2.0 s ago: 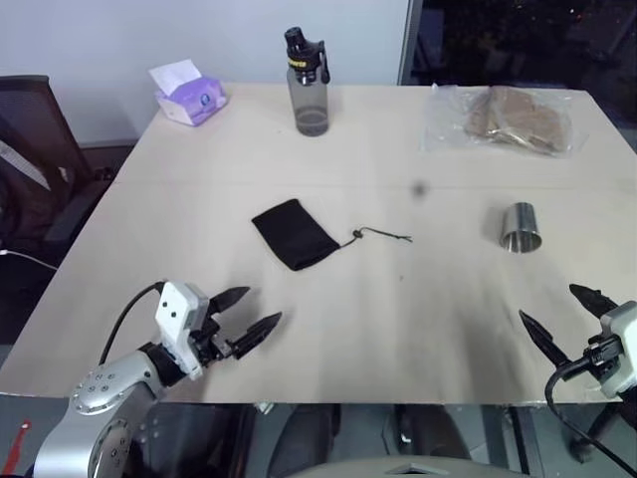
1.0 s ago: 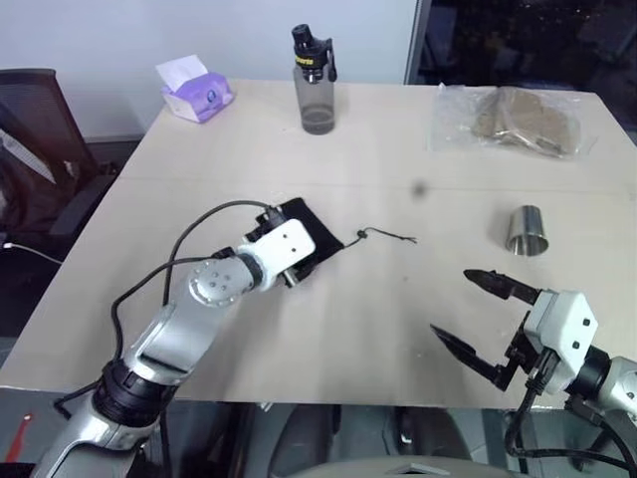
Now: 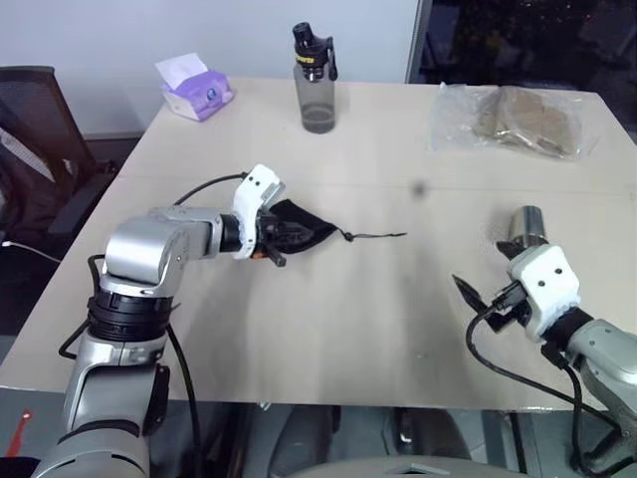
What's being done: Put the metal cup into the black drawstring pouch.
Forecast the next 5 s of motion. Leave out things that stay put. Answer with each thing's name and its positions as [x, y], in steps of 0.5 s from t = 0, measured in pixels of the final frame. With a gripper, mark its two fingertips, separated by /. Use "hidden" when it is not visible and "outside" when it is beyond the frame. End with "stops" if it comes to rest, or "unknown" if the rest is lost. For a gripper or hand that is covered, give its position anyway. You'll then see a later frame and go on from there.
black drawstring pouch: [293, 227] [300, 222] [292, 227] [300, 223] [296, 222] [294, 223] [288, 221] [268, 211] [277, 211] [285, 215] [285, 213]
metal cup: [525, 230] [525, 230] [497, 225] [363, 253] [351, 247] [346, 249] [343, 252] [338, 262] [347, 265] [357, 270] [354, 257]
left gripper: [310, 230]/[314, 235] [320, 220]/[323, 225] [311, 233]/[314, 238] [325, 227]/[328, 232] [326, 226]/[328, 231] [325, 228]/[327, 233] [317, 226]/[319, 231] [288, 209]/[292, 215] [292, 216]/[297, 228] [295, 221]/[302, 233] [304, 219]/[312, 232]
right gripper: [452, 275]/[497, 243] [511, 235]/[529, 229] [495, 230]/[502, 226] [375, 255]/[379, 250] [362, 249]/[366, 244] [358, 252]/[362, 247] [356, 255]/[359, 250] [351, 265]/[355, 259] [361, 270]/[365, 264] [372, 275]/[377, 269] [368, 262]/[373, 256]

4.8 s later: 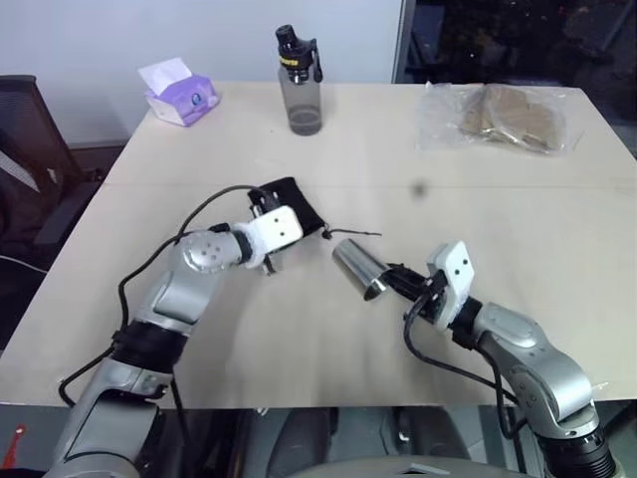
black drawstring pouch: [285, 211] [285, 215] [285, 217] [294, 209] [299, 197] [302, 190] [307, 190] [318, 191] [333, 187] [358, 180] [380, 176]
metal cup: [361, 269] [342, 238] [341, 237] [327, 245] [319, 228] [314, 216] [318, 208] [330, 196] [337, 185] [358, 173] [376, 164]
left gripper: [297, 214]/[308, 232] [315, 227]/[317, 232] [317, 223]/[319, 228] [321, 211]/[323, 216] [328, 211]/[330, 217] [333, 202]/[335, 208] [329, 182]/[331, 187] [324, 168]/[326, 173] [325, 163]/[327, 168] [345, 135]/[352, 143] [379, 103]/[389, 112]
right gripper: [376, 274]/[381, 268] [356, 244]/[360, 238] [353, 245]/[357, 239] [339, 249]/[343, 244] [329, 231]/[334, 226] [322, 218]/[328, 213] [335, 226]/[350, 210] [358, 223]/[385, 198] [397, 128]/[408, 118] [399, 62]/[404, 58] [385, 39]/[391, 35]

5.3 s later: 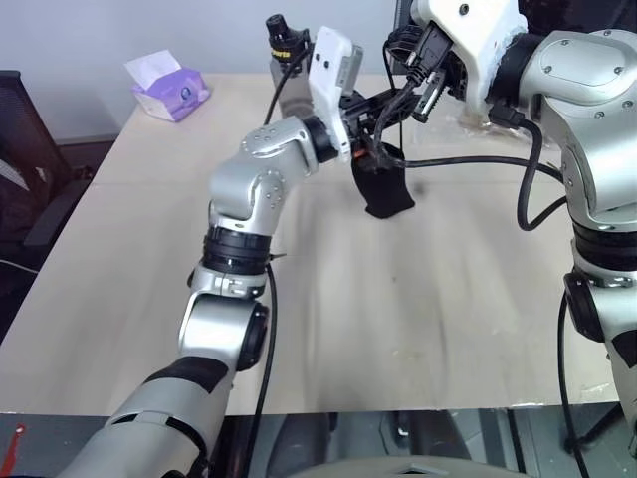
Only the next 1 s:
black drawstring pouch: [382, 179] [382, 194] [372, 225]
left gripper: [400, 91]/[407, 100] [394, 155]/[402, 164] [326, 199]/[343, 212]
right gripper: [384, 48]/[390, 43] [438, 51]/[444, 46] [436, 180]/[458, 157]

